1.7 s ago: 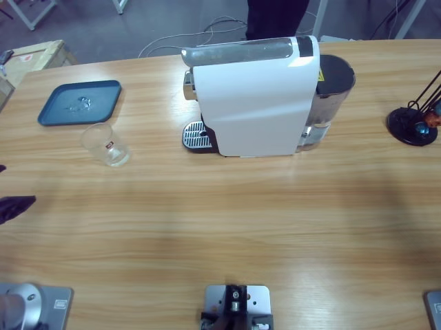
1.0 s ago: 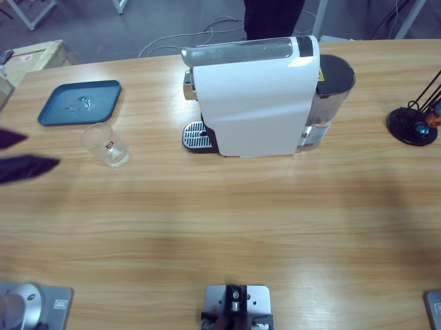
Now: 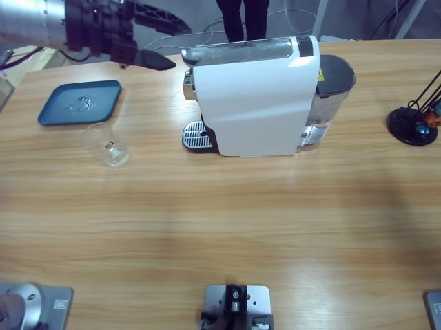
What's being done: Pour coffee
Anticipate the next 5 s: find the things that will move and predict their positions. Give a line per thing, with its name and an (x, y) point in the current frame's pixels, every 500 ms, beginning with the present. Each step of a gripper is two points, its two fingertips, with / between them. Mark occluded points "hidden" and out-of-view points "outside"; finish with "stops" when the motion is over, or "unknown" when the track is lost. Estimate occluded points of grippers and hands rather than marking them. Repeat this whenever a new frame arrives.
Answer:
left gripper: (192, 31)/(176, 65) (197, 33)/(188, 57) (201, 34)/(195, 51) (201, 33)/(196, 50) (201, 32)/(195, 50) (200, 40)/(194, 58) (197, 47)/(190, 68) (190, 39)/(181, 68) (183, 32)/(172, 68) (191, 50)/(186, 63) (194, 44)/(190, 50)

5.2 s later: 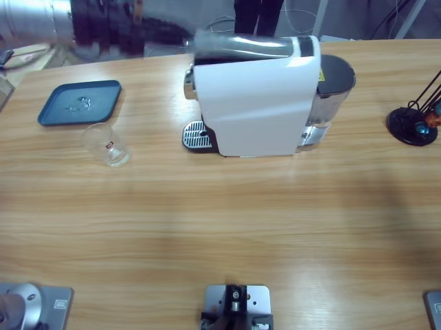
silver coffee machine lever: (240, 45) (271, 26) (289, 15) stops
blue coffee capsule: (439, 108) (439, 108) (439, 108) (439, 108) (439, 108) (440, 106) hidden (401, 2) (245, 8) (209, 32) (209, 46)
left gripper: (195, 37)/(192, 43) (147, 64)/(154, 71) (107, 87)/(129, 104) (91, 102)/(126, 132) (92, 105)/(126, 133) (92, 107)/(127, 134) (94, 115)/(128, 142) (81, 115)/(115, 145) (76, 115)/(110, 146) stops
right gripper: outside outside outside outside outside outside outside (390, 8)/(383, 24) (246, 14)/(244, 28) (212, 38)/(212, 51) (211, 50)/(211, 61)

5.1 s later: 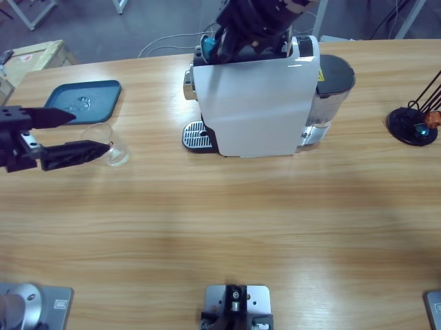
silver coffee machine lever: (289, 15) (289, 15) (289, 15) (288, 15) (271, 16) (252, 34) (236, 48) (237, 51) stops
left gripper: (76, 117)/(110, 147) (75, 117)/(109, 147) (70, 115)/(103, 144) (70, 118)/(103, 146) (68, 124)/(101, 153) (66, 126)/(99, 156) (66, 128)/(99, 157) (66, 129)/(99, 157) (69, 132)/(100, 157) (80, 140)/(107, 159) (89, 140)/(116, 153)
right gripper: (211, 52)/(210, 63) (190, 39)/(186, 52) (358, 0)/(350, 6) outside outside (219, 13)/(224, 20) (209, 39)/(209, 45) (211, 46)/(211, 52) (249, 60)/(244, 69) (386, 113)/(360, 136) (440, 137)/(405, 166)

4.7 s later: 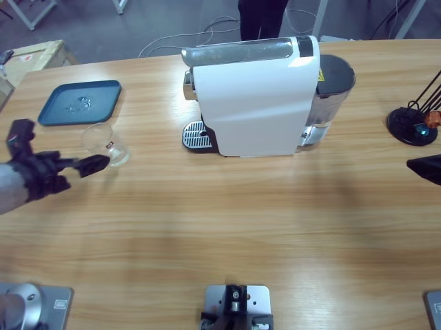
clear glass cup: (106, 145) (107, 144) (109, 144) (109, 144) (132, 132) (160, 126) (186, 122) stops
left gripper: (84, 144)/(110, 159) (92, 138)/(120, 149) (101, 133)/(129, 138) (101, 133)/(128, 139) (131, 116)/(155, 141) (162, 110)/(180, 138) (190, 108)/(203, 135) (192, 107)/(205, 134) (179, 109)/(194, 140) (127, 99)/(151, 130) (111, 115)/(136, 149)
right gripper: (440, 134)/(407, 163) (440, 138)/(404, 167) (440, 142)/(402, 172) (440, 142)/(397, 171) outside outside outside outside outside outside outside

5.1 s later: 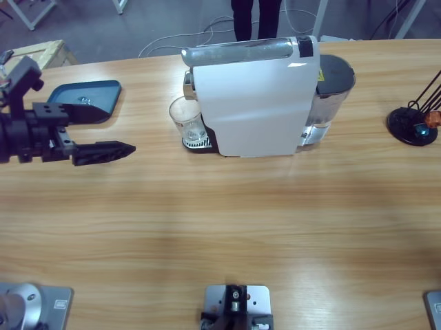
left gripper: (111, 115)/(136, 148) (110, 115)/(136, 148) (111, 115)/(136, 148) (111, 115)/(136, 148) (111, 116)/(137, 148) (112, 116)/(137, 148) (112, 116)/(137, 148) (112, 115)/(138, 146) (112, 116)/(138, 146) (111, 109)/(140, 138) (114, 98)/(143, 127)
right gripper: outside (306, 14)/(305, 18) (305, 22)/(304, 26) (304, 30)/(303, 34) (305, 29)/(304, 33) (308, 22)/(307, 26) (304, 23)/(303, 28) (299, 27)/(298, 31) (299, 27)/(298, 31) (342, 46)/(316, 63) (403, 96)/(345, 130)

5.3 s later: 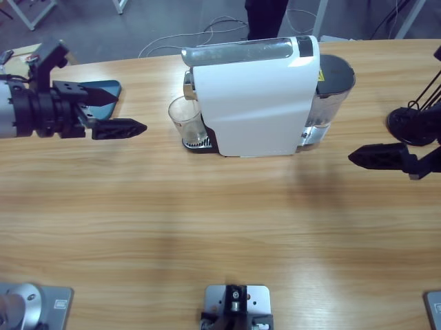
clear glass cup: (188, 122) (188, 122) (188, 122) (188, 122) (188, 122) (188, 122) (188, 122) (188, 122) (188, 122) (188, 122) (136, 103)
left gripper: (118, 100)/(147, 128) (123, 101)/(151, 129) (127, 102)/(155, 129) (131, 102)/(159, 129) (146, 95)/(169, 126) (170, 88)/(186, 124) (178, 87)/(194, 122) (182, 95)/(197, 127) (187, 101)/(200, 129) (189, 104)/(202, 128) (132, 89)/(152, 107)
right gripper: (398, 129)/(348, 157) (405, 132)/(356, 160) (412, 134)/(363, 163) (418, 138)/(370, 167) (422, 143)/(376, 173) (429, 148)/(382, 177) (424, 153)/(379, 183) (422, 151)/(377, 181) (420, 150)/(375, 179) (417, 149)/(372, 178) (411, 144)/(365, 173)

